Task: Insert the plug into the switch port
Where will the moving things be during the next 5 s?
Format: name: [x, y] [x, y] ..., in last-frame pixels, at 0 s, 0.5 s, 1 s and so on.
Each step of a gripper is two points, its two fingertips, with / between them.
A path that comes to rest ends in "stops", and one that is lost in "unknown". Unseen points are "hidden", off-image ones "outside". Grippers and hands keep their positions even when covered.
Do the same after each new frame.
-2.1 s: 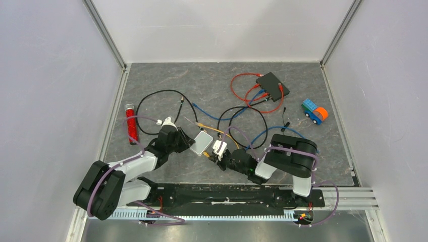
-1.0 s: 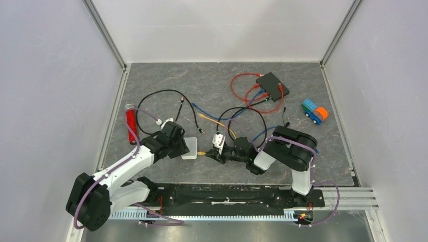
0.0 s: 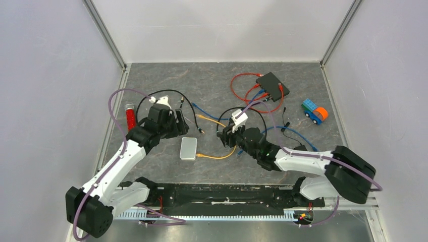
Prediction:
black ethernet cable: [167, 111] [167, 111] [167, 111] [169, 110] [174, 105] [177, 110] [178, 114] stops
robot's left gripper: [174, 130]/[188, 127] [190, 129]/[197, 127] [195, 125]/[201, 124] [198, 125]/[198, 125] [198, 117]/[198, 117] [200, 125]/[200, 125] [195, 128]/[196, 128] [164, 128]/[178, 124] [156, 130]/[170, 126] stops
robot's right gripper: [218, 132]/[226, 127] [235, 131]/[242, 128] [237, 135]/[243, 131] [231, 136]/[238, 132] [223, 133]/[230, 129] [219, 125]/[227, 121] [208, 120]/[214, 118] [199, 131]/[206, 130] [196, 133]/[202, 133] [201, 134]/[205, 133] [208, 135]/[211, 134]

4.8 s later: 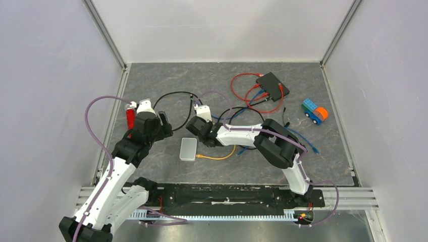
black ethernet cable: [179, 114] [179, 114] [173, 110] [166, 106] [160, 102] [175, 100] [192, 97] [208, 94] [209, 95] [211, 98] [212, 102]
robot's left gripper: [155, 130]/[170, 126] [155, 130]/[170, 126] [156, 130]/[171, 126] [158, 130]/[172, 127] [158, 131]/[172, 127] [184, 121]/[196, 120] [207, 123]/[218, 127] [212, 122]/[220, 125] [216, 121]/[218, 122] [209, 123]/[210, 124] [204, 132]/[205, 133]
robot's right gripper: [205, 133]/[208, 132] [208, 137]/[211, 136] [207, 141]/[210, 140] [206, 141]/[206, 141] [178, 107]/[179, 107] [213, 103]/[214, 103] [219, 112]/[219, 112] [218, 111]/[219, 112] [218, 113]/[218, 113] [221, 119]/[225, 117] [218, 123]/[219, 113]

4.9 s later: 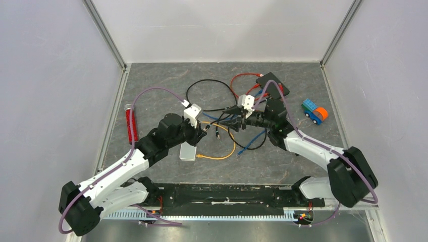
black ethernet cable: [212, 102] [212, 102] [212, 102] [213, 103] [217, 102] [229, 104] [229, 108] [229, 110] stops
robot's left gripper: [204, 131]/[206, 132] [205, 134]/[206, 135] [206, 134]/[207, 135] [204, 133]/[207, 135] [183, 116]/[197, 119] [169, 123]/[182, 119] [177, 136]/[187, 133] [176, 144]/[185, 141] [178, 146]/[185, 144] stops
robot's right gripper: [220, 122]/[222, 112] [214, 128]/[212, 118] [210, 133]/[208, 127] [210, 132]/[210, 131] [215, 129]/[215, 128] [214, 136]/[214, 136] [210, 142]/[210, 141] [205, 150]/[205, 149] [202, 150]/[203, 149] stops

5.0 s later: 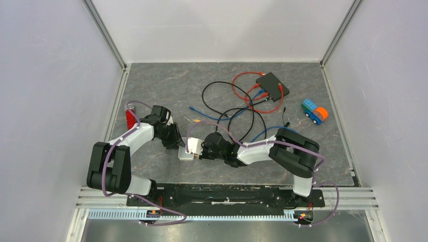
robot's left gripper: [180, 148]/[185, 146] [181, 147]/[185, 145] [182, 147]/[186, 145] [183, 147]/[187, 145] [186, 144]/[189, 142] [187, 143]/[190, 141] [185, 142]/[189, 140] [176, 137]/[185, 133] [177, 134]/[188, 132] stops
robot's right gripper: [201, 149]/[201, 148] [201, 148]/[202, 148] [202, 148]/[202, 147] [202, 148]/[202, 147] [203, 144]/[203, 144] [202, 143]/[202, 142] [202, 142]/[202, 141] [198, 146]/[200, 138] [226, 148]/[225, 138] [240, 156]/[237, 147] [243, 158]/[240, 151]

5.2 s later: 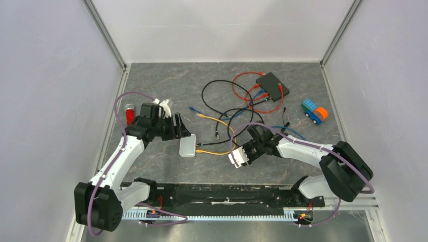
blue ethernet cable: [279, 136] [276, 135] [273, 135] [271, 137] [271, 138] [270, 137] stops
robot's left gripper: [179, 136]/[190, 134] [189, 135]/[198, 135] [211, 138]/[218, 140] [221, 136]/[226, 140] [224, 136]/[228, 139] [225, 138]/[225, 138] [222, 133]/[222, 133] stops
robot's right gripper: [242, 157]/[240, 152] [234, 142]/[234, 142] [231, 139]/[230, 139] [229, 138]/[229, 138] [228, 139]/[228, 138] [229, 140]/[228, 136] [233, 136]/[233, 125] [228, 133]/[230, 125] [227, 136]/[228, 128] [225, 138]/[226, 130] [226, 134]/[226, 133]

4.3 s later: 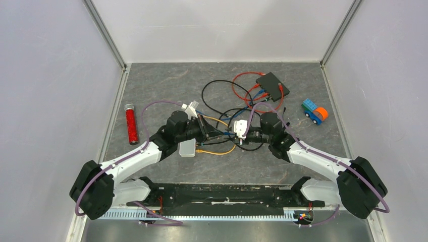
blue ethernet cable: [269, 137] [268, 136] [266, 136] [265, 135] [258, 138] [253, 141] [249, 144] [249, 144] [247, 145] stops
robot's left gripper: [222, 133]/[222, 133] [222, 133]/[222, 132] [210, 132]/[218, 127] [167, 126]/[178, 117] [169, 145]/[177, 137] [177, 145]/[183, 140] [180, 144]/[184, 140] [181, 144]/[185, 140] [179, 142]/[184, 138] stops
robot's right gripper: [224, 138]/[225, 130] [226, 134]/[226, 132] [226, 130]/[227, 129] [223, 128]/[223, 128] [209, 137]/[209, 137] [205, 140]/[205, 139] [204, 140]/[204, 139] [204, 140]/[204, 139] [203, 138]/[203, 138] stops

